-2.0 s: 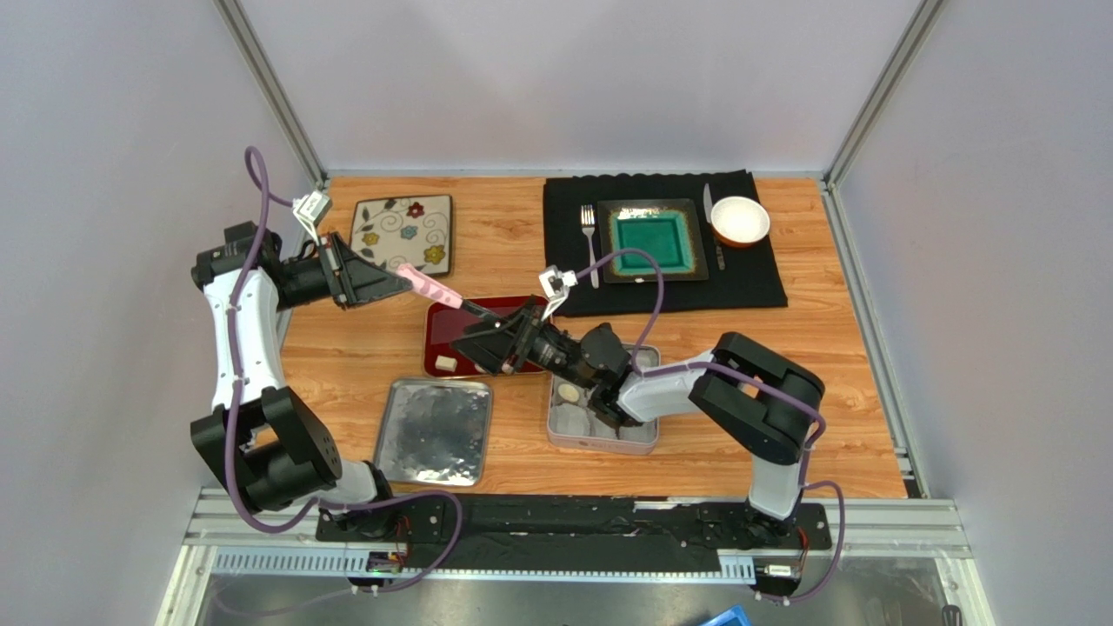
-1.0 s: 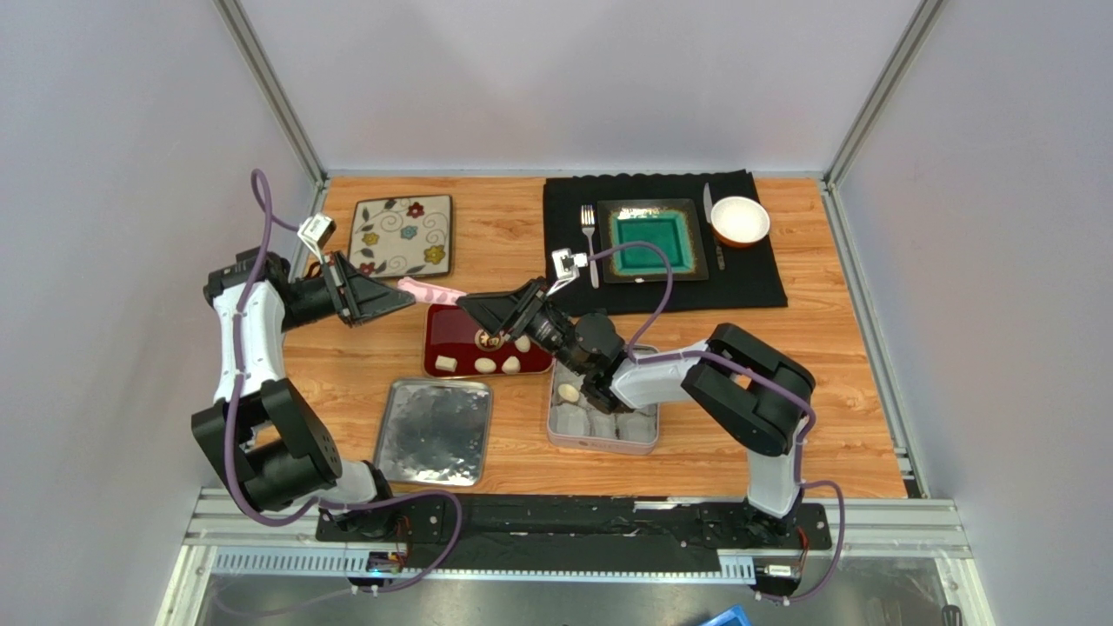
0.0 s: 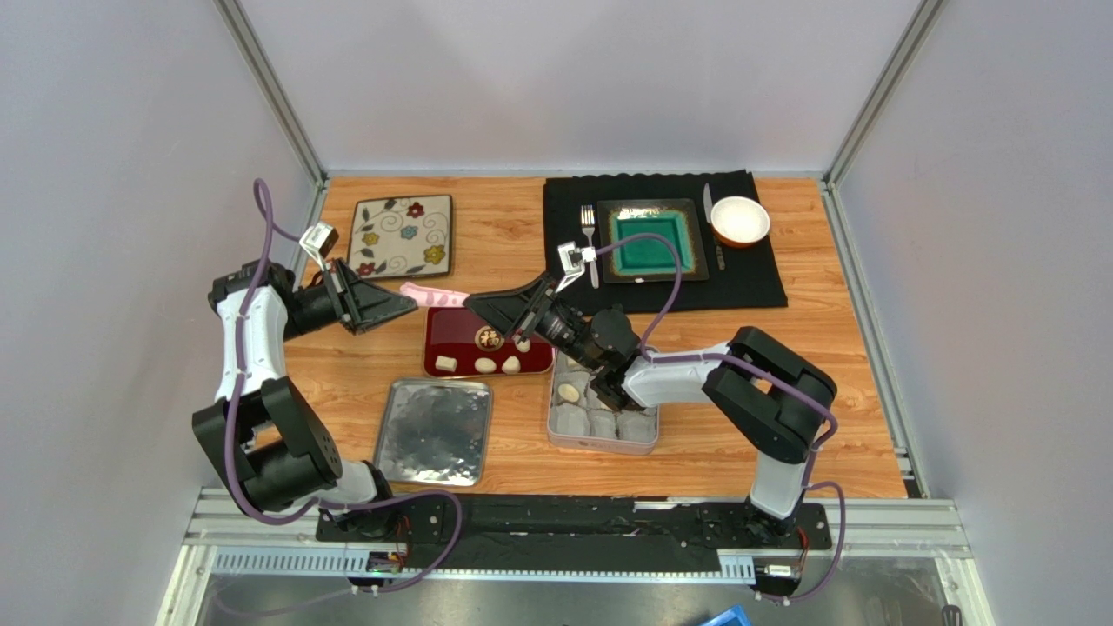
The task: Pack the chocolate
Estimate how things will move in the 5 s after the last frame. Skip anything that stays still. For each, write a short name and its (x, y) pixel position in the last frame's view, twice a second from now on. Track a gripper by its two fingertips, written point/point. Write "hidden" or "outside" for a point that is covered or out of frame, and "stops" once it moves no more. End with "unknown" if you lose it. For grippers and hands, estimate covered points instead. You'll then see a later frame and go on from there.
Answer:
pink-tipped metal tongs: (461, 301) (467, 301) (503, 301) (541, 319) (548, 341) (537, 339) stops
robot's left gripper: (418, 303)/(418, 303) (420, 307)/(419, 306) (425, 319)/(424, 312) (420, 310)/(424, 312) (418, 330)/(445, 340) (410, 347)/(442, 358) stops
robot's right gripper: (464, 301)/(467, 298) (466, 303)/(468, 301) (500, 312)/(502, 309) (537, 324)/(541, 321) (543, 336)/(548, 334) (530, 342)/(543, 335) stops

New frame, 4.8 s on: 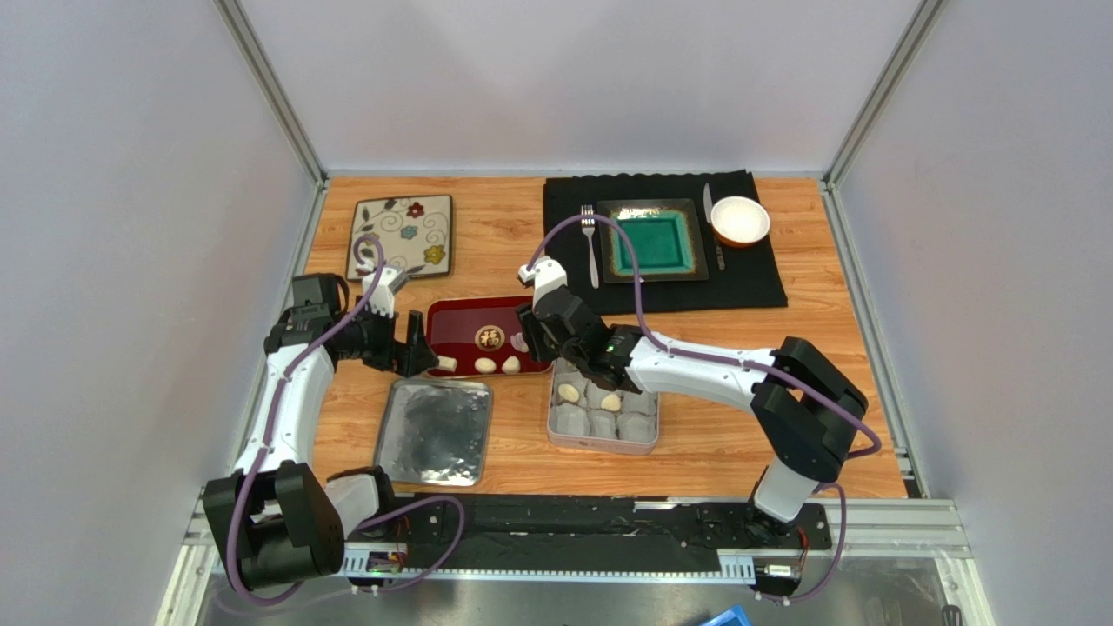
pink-tipped metal tongs: (534, 334) (534, 334) (559, 318) (618, 341) (660, 378) (666, 389) (662, 388) (646, 381) (584, 364) (501, 348) (469, 349)
oval white chocolate: (522, 344) (522, 344) hidden hidden hidden hidden (641, 403) (640, 405) hidden (640, 405) (640, 405)
robot's left gripper: (403, 349)/(437, 360) (404, 349)/(437, 360) (404, 349)/(437, 360) (405, 349)/(438, 360) (405, 349)/(438, 359) (405, 349)/(438, 359) (406, 349)/(439, 359) (406, 349)/(439, 360) (405, 350)/(438, 360) (386, 341)/(420, 344) (377, 357)/(411, 357)
robot's right gripper: (525, 337)/(539, 330) (527, 337)/(537, 332) (538, 315)/(548, 310) (618, 342)/(629, 338) (660, 380)/(671, 377) (661, 392)/(672, 389) (657, 390)/(672, 386) (645, 385)/(658, 380) (577, 365)/(587, 359) (484, 345)/(493, 338) (452, 351)/(464, 341)

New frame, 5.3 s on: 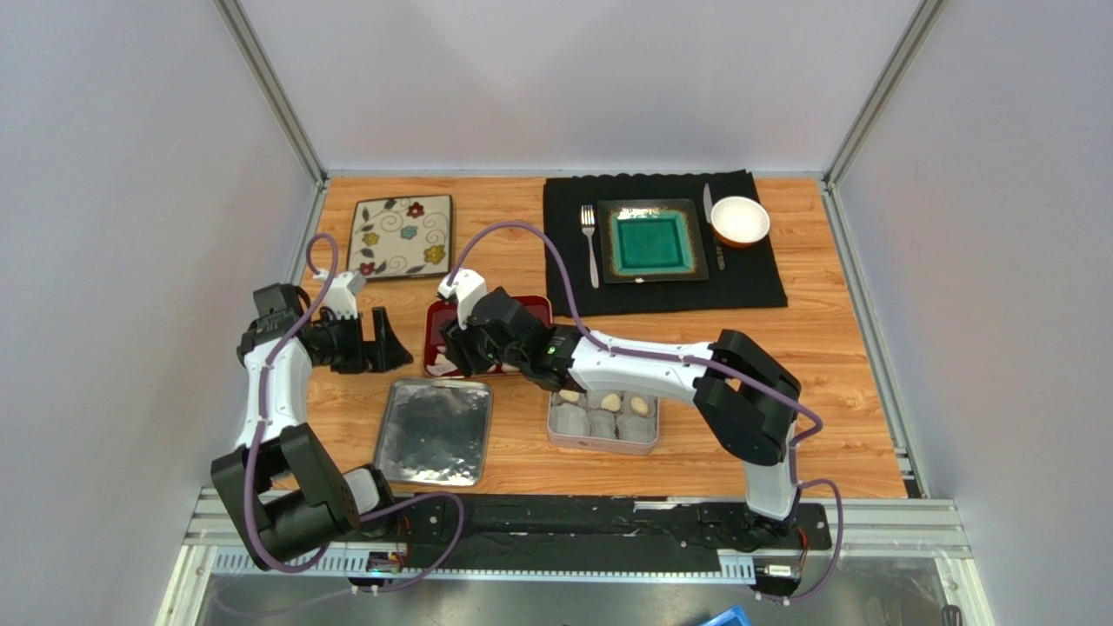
pink-tipped metal tongs: (461, 353) (490, 402) (497, 419) (497, 419) (497, 418) (491, 410) (498, 377) (524, 356) (515, 393) (498, 379) (492, 377)
robot's left gripper: (377, 358)/(411, 357) (380, 360)/(412, 358) (385, 360)/(415, 359) (392, 360)/(418, 362) (394, 365)/(421, 372) (410, 338)/(429, 367) (446, 327)/(458, 361) (467, 346)/(469, 402) (452, 358)/(451, 409) (452, 375)/(449, 416) (451, 378)/(449, 414)
robot's right gripper: (448, 353)/(461, 341) (450, 347)/(463, 336) (492, 381)/(502, 372) (495, 408)/(504, 399) (497, 414)/(503, 408) (496, 402)/(496, 402) (504, 366)/(504, 366) (526, 352)/(526, 352) (514, 390)/(514, 390) (502, 374)/(502, 374) (492, 384)/(492, 384)

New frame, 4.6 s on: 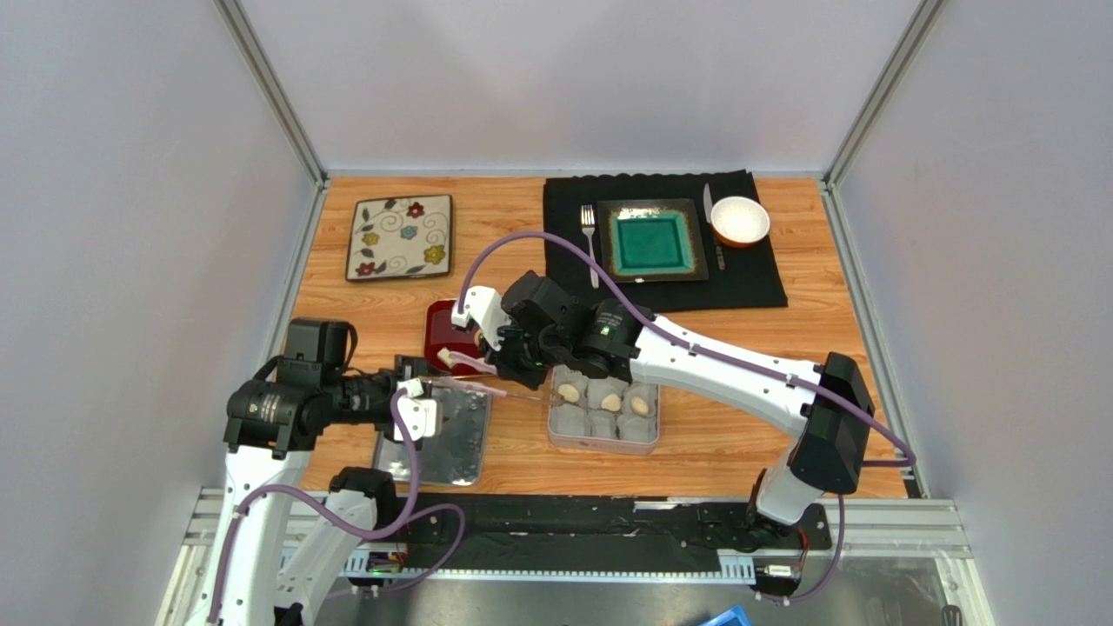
pink-tipped metal tongs: (496, 376) (491, 377) (495, 369) (513, 349) (531, 328) (533, 328) (534, 330) (535, 336) (537, 342) stops
robot's left gripper: (452, 375)/(449, 417) (451, 380)/(449, 412) (449, 392)/(449, 397) (463, 402)/(463, 402) (495, 358)/(495, 358) (492, 362)/(492, 362) (492, 362)/(492, 362) (491, 367)/(491, 367) stops
robot's right gripper: (501, 375)/(501, 375) (491, 384)/(491, 384) (492, 378)/(492, 378) (543, 365)/(558, 332) (592, 343)/(616, 306) (581, 328)/(589, 299) (547, 338)/(552, 313) (521, 341)/(526, 319) (524, 346)/(528, 327) (533, 351)/(537, 331) (536, 357)/(539, 340)

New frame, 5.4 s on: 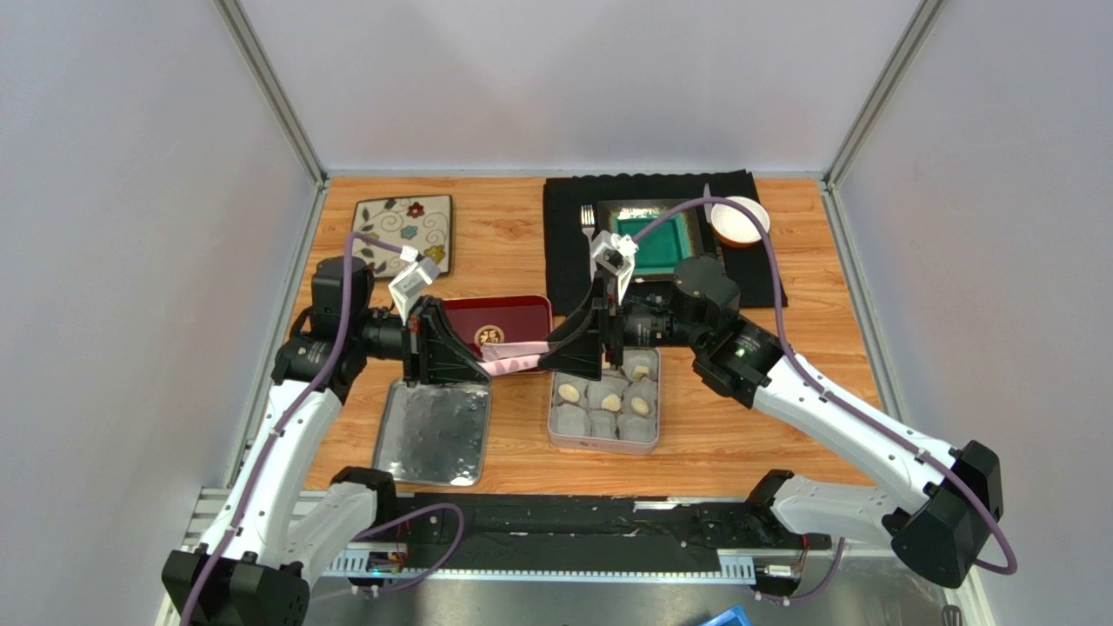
robot's left gripper: (491, 374)/(491, 374) (492, 374)/(492, 374) (489, 367)/(489, 367) (489, 365)/(489, 365) (488, 365)/(488, 365) (488, 365)/(488, 365) (487, 366)/(487, 366) (487, 369)/(487, 369) (486, 368)/(486, 368) (486, 369)/(486, 369) (487, 344)/(486, 363)
robot's right gripper: (540, 361)/(543, 343) (542, 362)/(547, 343) (563, 355)/(569, 332) (544, 347)/(547, 331) (541, 342)/(542, 336) (539, 341)/(540, 336) (536, 339)/(536, 334) (532, 355)/(533, 335) (522, 354)/(524, 334) (520, 346)/(522, 336) (519, 339)/(522, 331)

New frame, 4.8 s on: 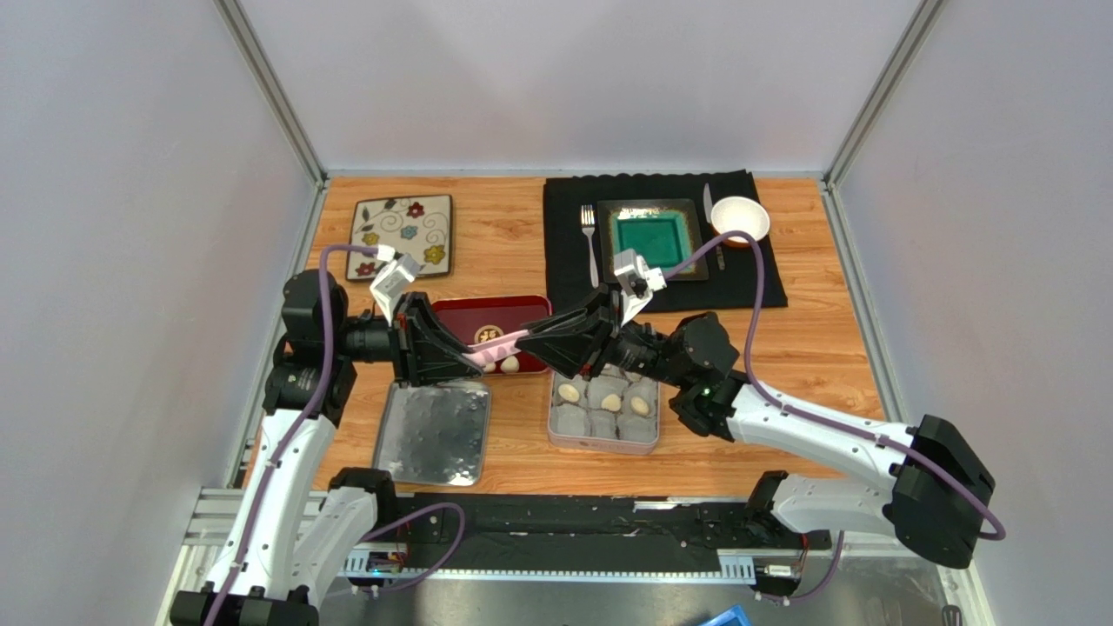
pink-tipped metal tongs: (523, 339) (558, 334) (524, 311) (491, 313) (469, 322) (463, 326) (458, 330) stops
robot's left gripper: (486, 363)/(485, 369) (474, 322)/(481, 339) (419, 324)/(442, 329) (391, 362)/(416, 365) (383, 372)/(407, 372) stops
robot's right gripper: (515, 343)/(516, 334) (558, 335)/(561, 327) (516, 303)/(521, 299) (476, 308)/(482, 305) (450, 321)/(455, 317) (450, 328)/(456, 323) (444, 327)/(456, 318) (444, 330)/(456, 321) stops

